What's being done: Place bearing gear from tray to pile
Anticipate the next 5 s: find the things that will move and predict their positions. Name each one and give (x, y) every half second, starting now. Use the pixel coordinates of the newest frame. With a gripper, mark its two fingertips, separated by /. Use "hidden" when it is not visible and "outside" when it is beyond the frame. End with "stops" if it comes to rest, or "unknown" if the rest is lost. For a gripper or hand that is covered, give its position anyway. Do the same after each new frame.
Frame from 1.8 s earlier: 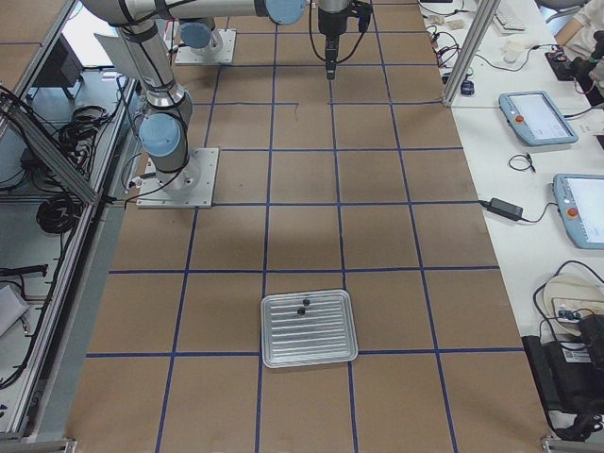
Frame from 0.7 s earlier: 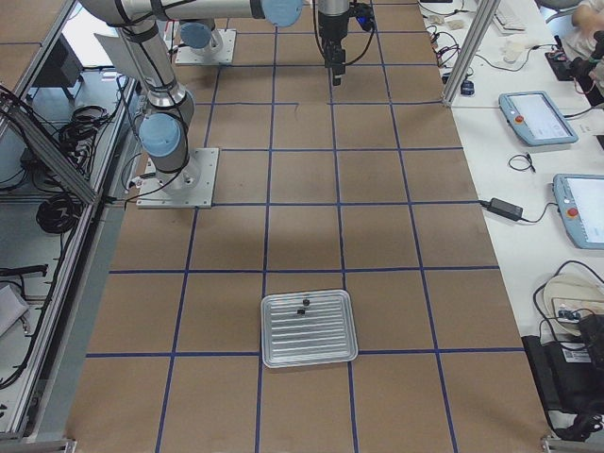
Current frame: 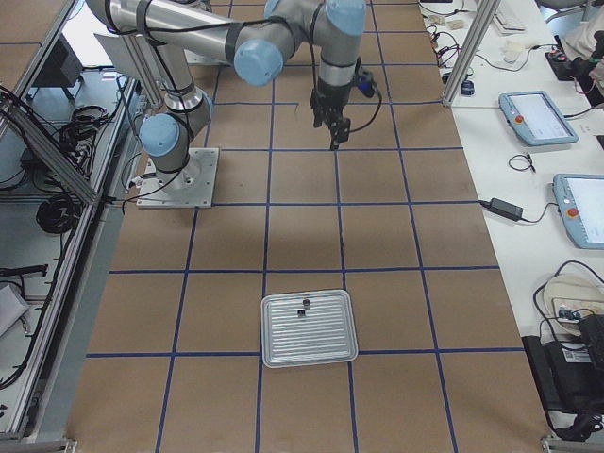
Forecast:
small black bearing gear: (301, 311) hidden hidden hidden hidden hidden hidden hidden (319, 278) (326, 179) (331, 108)
robot's right gripper: (316, 136)/(330, 158) (294, 218)/(303, 246) (297, 285)/(307, 314) (304, 304)/(313, 331) (302, 307)/(309, 327) (301, 306)/(307, 324) (302, 312)/(304, 318) (303, 311)/(305, 316) (311, 269)/(313, 273) (327, 175)/(328, 179) (332, 105)/(333, 108)

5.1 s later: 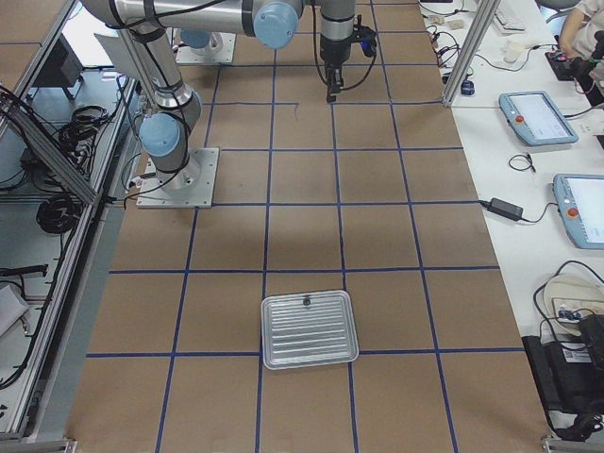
small black bearing gear: (331, 100) (324, 86) (317, 72) (316, 82) (315, 96) hidden hidden hidden (315, 102) stops
robot's left gripper: outside outside outside outside outside outside/(323, 11) (326, 35)/(323, 48) (325, 65)/(320, 76) (325, 84)/(319, 95) (321, 89)/(315, 100) (319, 93)/(315, 101)
robot's right gripper: (331, 99)/(332, 102) (325, 65)/(325, 67) (318, 66)/(318, 68) (317, 69)/(318, 74) (325, 61)/(328, 76) (339, 83)/(348, 99) (329, 147)/(340, 170) (317, 233)/(341, 255) (310, 283)/(339, 295) (300, 295)/(329, 301) (298, 297)/(326, 301)

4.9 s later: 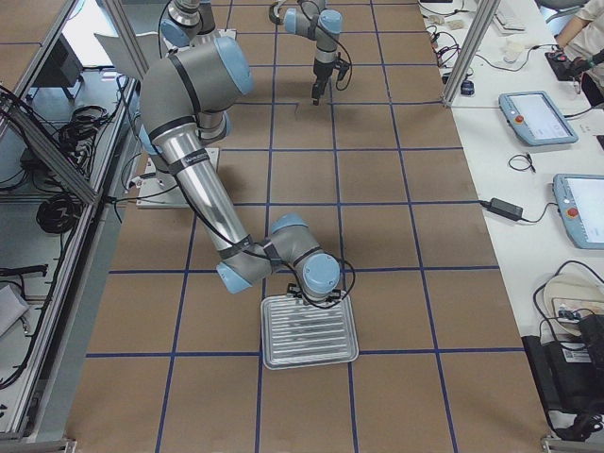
small black bearing gear: (315, 102) (315, 102) (321, 89) (330, 69) (339, 48) (332, 28) hidden hidden hidden hidden hidden
small black bearing gear: hidden hidden hidden hidden (323, 247) (322, 203) (324, 136) (325, 93) (325, 78) (322, 77) (319, 88)
robot's left gripper: (320, 92)/(315, 101) (319, 94)/(315, 102) (317, 97)/(314, 102) (320, 94)/(318, 97) (339, 55)/(337, 58) (333, 10)/(333, 13) outside outside/(304, 0) outside/(304, 2) outside/(306, 3) outside
robot's right gripper: (298, 297)/(326, 301) (298, 299)/(323, 302) (302, 301)/(318, 303) (306, 298)/(314, 299) (318, 263)/(326, 265) (319, 195)/(326, 199) (322, 130)/(328, 135) (321, 81)/(325, 86) (322, 69)/(325, 73) (322, 69)/(325, 73) (321, 63)/(331, 77)

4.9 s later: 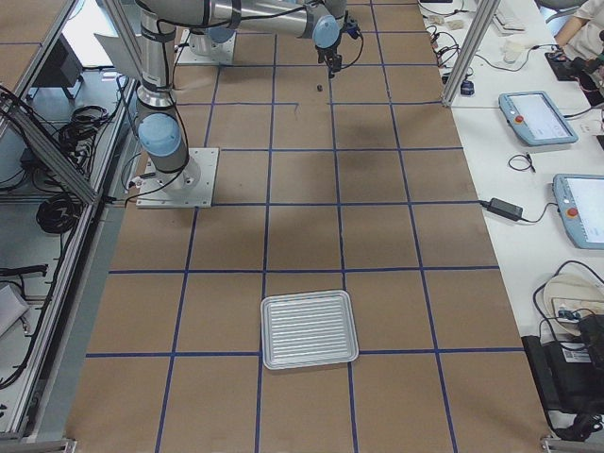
robot's left gripper: outside outside/(331, 4) (337, 27)/(337, 39) (334, 55)/(331, 68) (327, 72)/(323, 86) (323, 77)/(319, 90) (321, 78)/(318, 90) (319, 79)/(316, 89) (319, 82)/(318, 86) (331, 56)/(331, 59) (334, 6)/(334, 9)

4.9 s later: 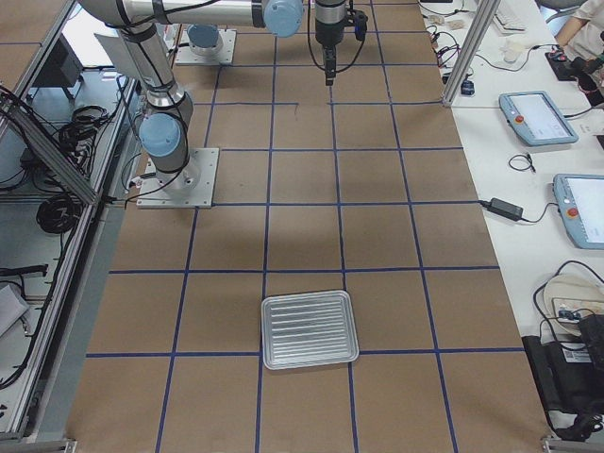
robot's left gripper: (336, 12)/(336, 15) outside (303, 1)/(304, 3) (301, 3)/(302, 5) (301, 3)/(302, 5) outside/(305, 3) outside outside outside outside outside

